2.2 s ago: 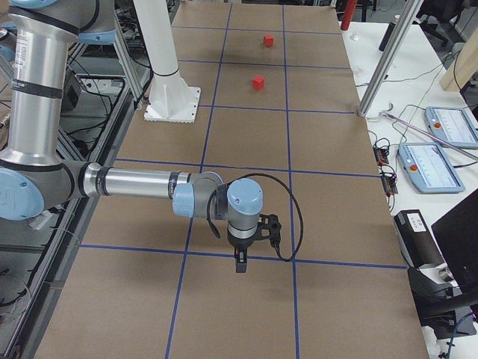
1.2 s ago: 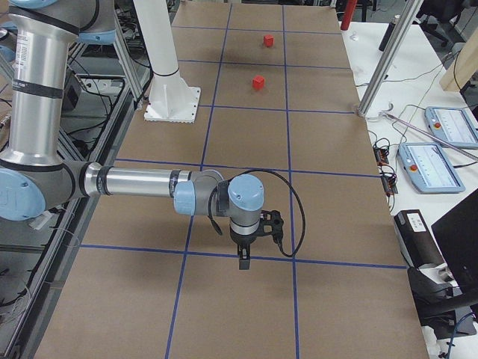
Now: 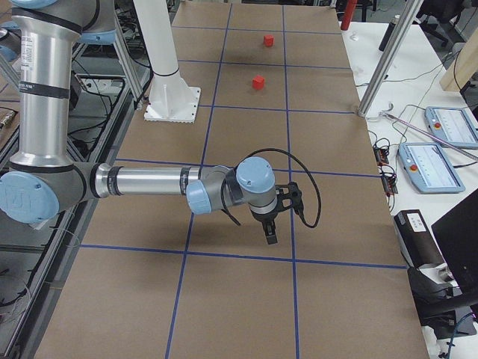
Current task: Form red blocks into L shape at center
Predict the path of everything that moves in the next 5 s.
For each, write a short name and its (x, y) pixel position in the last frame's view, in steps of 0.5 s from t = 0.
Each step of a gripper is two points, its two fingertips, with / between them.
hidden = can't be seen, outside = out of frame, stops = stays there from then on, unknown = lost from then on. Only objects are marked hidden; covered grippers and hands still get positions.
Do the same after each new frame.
red cube: hidden (237, 190) (237, 190) (237, 190) (238, 190) (238, 188) (239, 186) (250, 157) (263, 123) (265, 106) (265, 101)
robot's right gripper: (267, 210)/(272, 236) (268, 181)/(266, 204) (257, 178)/(251, 197) (248, 179)/(240, 195) (244, 181)/(235, 197) (240, 183)/(232, 197) (239, 184)/(234, 193) (252, 154)/(251, 163) (262, 117)/(263, 125) (264, 101)/(265, 107) (263, 98)/(263, 105)

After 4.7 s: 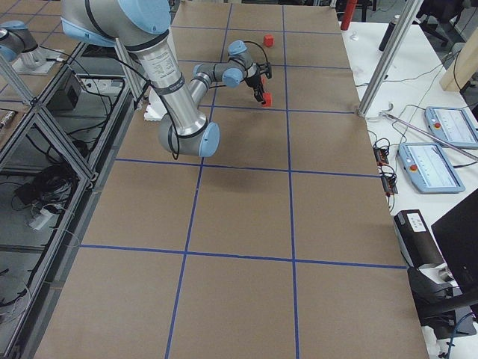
robot's left gripper: outside outside outside outside outside outside (290, 10)/(283, 16) (285, 41)/(279, 45) (277, 59)/(271, 64) (265, 70)/(258, 77) (262, 76)/(254, 83)
robot's right gripper: (264, 98)/(264, 105) (262, 100)/(262, 106) (259, 102)/(259, 108) (259, 103)/(259, 109) (259, 102)/(259, 109) (262, 94)/(262, 106) (277, 96)/(276, 109) (297, 132)/(302, 148) (290, 195)/(299, 218) (272, 222)/(280, 247) (270, 224)/(279, 249)

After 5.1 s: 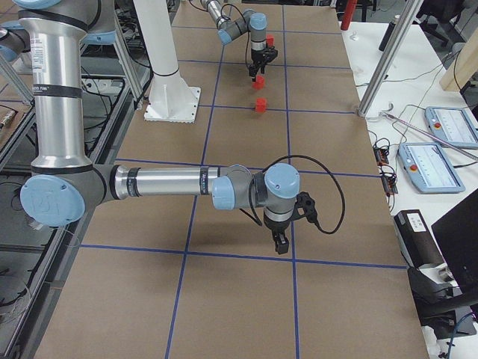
red cube: (258, 82) (258, 82) (258, 82) (260, 84) (263, 86) (267, 91) (271, 99) (273, 104) stops
robot's left gripper: (262, 76)/(254, 83) (262, 79)/(254, 87) (261, 82)/(254, 87) (260, 82)/(255, 87) (261, 82)/(256, 86) (272, 89)/(269, 95) (278, 96)/(276, 102) (273, 102)/(272, 108) stops

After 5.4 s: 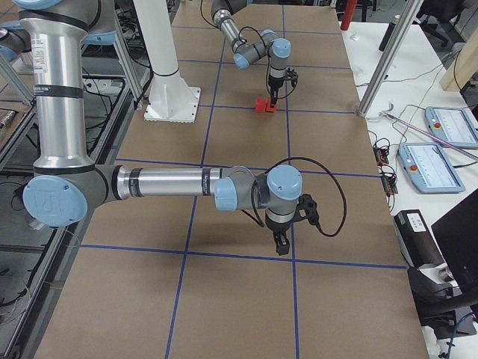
robot's left gripper: (271, 103)/(271, 109) (271, 103)/(271, 109) (271, 103)/(271, 109) (270, 103)/(270, 110) (270, 104)/(270, 110) (270, 103)/(270, 110) (271, 103)/(271, 110) (272, 102)/(272, 110) (275, 96)/(275, 107) (281, 82)/(279, 91) (285, 52)/(279, 59)
robot's right gripper: (272, 225)/(280, 250) (272, 225)/(280, 250) (272, 225)/(280, 250) (273, 224)/(280, 249) (273, 224)/(280, 249) (273, 224)/(280, 249) (273, 224)/(280, 249) (273, 224)/(280, 249) (273, 224)/(280, 249) (266, 233)/(272, 259) (255, 249)/(259, 276)

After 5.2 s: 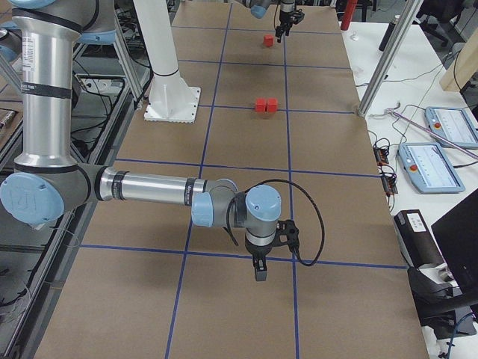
red cube: (268, 40) (268, 40) (268, 40) (268, 40) (268, 40) (268, 40) (270, 41) (272, 41) (276, 43) (284, 50) (278, 65)
robot's left gripper: (286, 40)/(278, 46) (279, 29)/(269, 34) (274, 29)/(262, 33) (276, 35)/(265, 38) (275, 38)/(263, 40) (273, 38)/(262, 41) (272, 40)/(261, 42) (270, 42)/(263, 44) (279, 44)/(272, 45) (288, 52)/(280, 54) (282, 70)/(273, 71)

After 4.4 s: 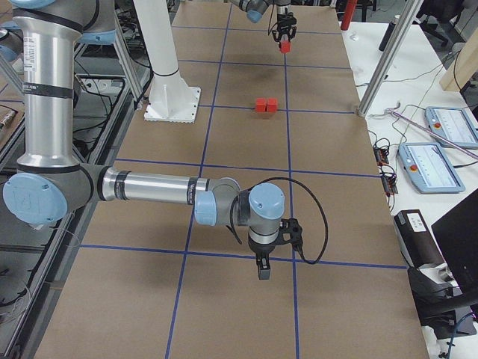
red cube: (285, 46) (279, 62) (274, 78) (273, 89) (274, 93) (273, 95) stops
robot's left gripper: (288, 48)/(279, 50) (284, 67)/(275, 68) (277, 82)/(267, 82) (277, 92)/(268, 92) (278, 96)/(269, 95) (277, 98)/(267, 97) stops

